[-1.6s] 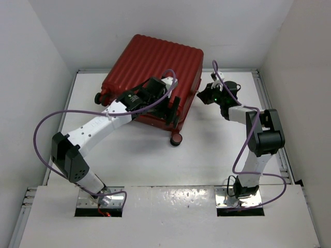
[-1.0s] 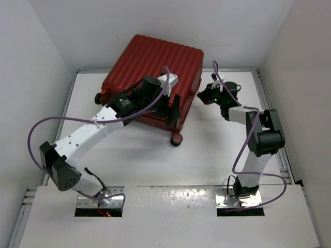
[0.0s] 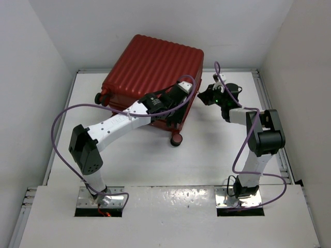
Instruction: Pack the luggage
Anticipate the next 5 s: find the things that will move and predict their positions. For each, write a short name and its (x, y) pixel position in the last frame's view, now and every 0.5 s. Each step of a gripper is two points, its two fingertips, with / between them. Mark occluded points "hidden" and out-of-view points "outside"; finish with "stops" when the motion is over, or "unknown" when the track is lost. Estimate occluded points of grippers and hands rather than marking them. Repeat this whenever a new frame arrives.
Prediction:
red hard-shell suitcase: (153, 83) (155, 85) (158, 86) (158, 85) (159, 82) (159, 82) (156, 81) (152, 77) (152, 76) (144, 76) (144, 74)
robot's left gripper: (172, 114)/(181, 118) (170, 116)/(178, 120) (147, 117)/(153, 124) (135, 113)/(140, 120) (130, 108)/(135, 115) (127, 114)/(132, 121) (115, 111)/(127, 122) (79, 99)/(99, 101) (93, 99)/(109, 104) (100, 104)/(115, 108) (97, 98)/(112, 101)
robot's right gripper: (199, 95)/(199, 95) (199, 97)/(200, 97) (196, 110)/(196, 110) (206, 104)/(206, 104) (214, 94)/(214, 93) (206, 82)/(206, 82) (202, 80)/(202, 80) (195, 90)/(195, 90) (192, 90)/(193, 90) (185, 92)/(185, 92) (184, 87)/(184, 87)

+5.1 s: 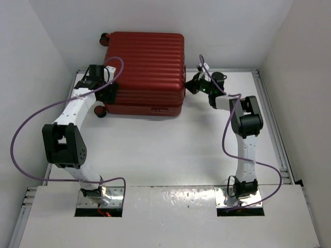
red hard-shell suitcase: (144, 74) (144, 74) (145, 73) (150, 74) (152, 74) (151, 74) (149, 73) (147, 73) stops
robot's left gripper: (97, 98)/(112, 102) (98, 98)/(112, 103) (99, 98)/(114, 103) (107, 93)/(122, 99) (114, 96)/(132, 98) (75, 71)/(96, 67) (72, 73)/(94, 71) (75, 79)/(96, 77) (75, 79)/(96, 78) (75, 79)/(96, 78) (78, 78)/(98, 78)
robot's right gripper: (183, 85)/(184, 84) (185, 73)/(185, 73) (188, 69)/(195, 68) (201, 81)/(211, 79) (198, 81)/(207, 82) (195, 76)/(203, 78) (191, 77)/(197, 79) (190, 77)/(197, 78) (186, 75)/(193, 76) stops

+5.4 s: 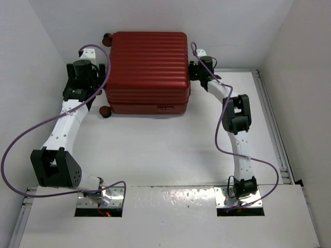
red hard-shell suitcase: (146, 73) (148, 81) (149, 90) (149, 90) (149, 90) (147, 91) (142, 92) (139, 92) stops
robot's left gripper: (78, 79)/(99, 79) (82, 78)/(103, 80) (85, 78)/(105, 85) (155, 103)/(164, 121) (179, 124)/(185, 133) (181, 119)/(190, 127) (170, 126)/(178, 133) (160, 131)/(167, 138) stops
robot's right gripper: (188, 75)/(190, 75) (193, 91)/(194, 92) (173, 122)/(181, 125) (200, 116)/(214, 113) (221, 118)/(233, 120) (223, 116)/(232, 117) (214, 116)/(221, 115) (191, 125)/(198, 121) (185, 123)/(194, 119) (177, 122)/(185, 117) (174, 117)/(181, 113)

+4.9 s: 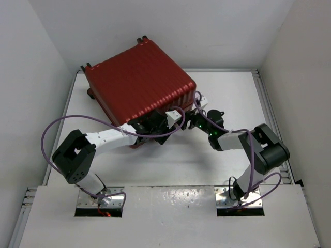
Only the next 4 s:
red hard-shell suitcase: (139, 92) (139, 92) (139, 92) (139, 92) (135, 95) (130, 104) (125, 100) (120, 95) (119, 92)
robot's left gripper: (161, 132)/(167, 138) (161, 132)/(167, 138) (161, 132)/(162, 133) (162, 133)/(162, 133) (151, 140)/(151, 140) (134, 153)/(134, 153) (129, 149)/(129, 150) (130, 132)/(136, 151) (136, 76)/(154, 90)
robot's right gripper: (174, 119)/(182, 114) (176, 115)/(177, 115) (176, 116)/(176, 116) (179, 115)/(179, 115) (189, 115)/(189, 115) (185, 129)/(185, 128) (177, 111)/(177, 111) (189, 102)/(194, 99) (209, 95)/(222, 91)

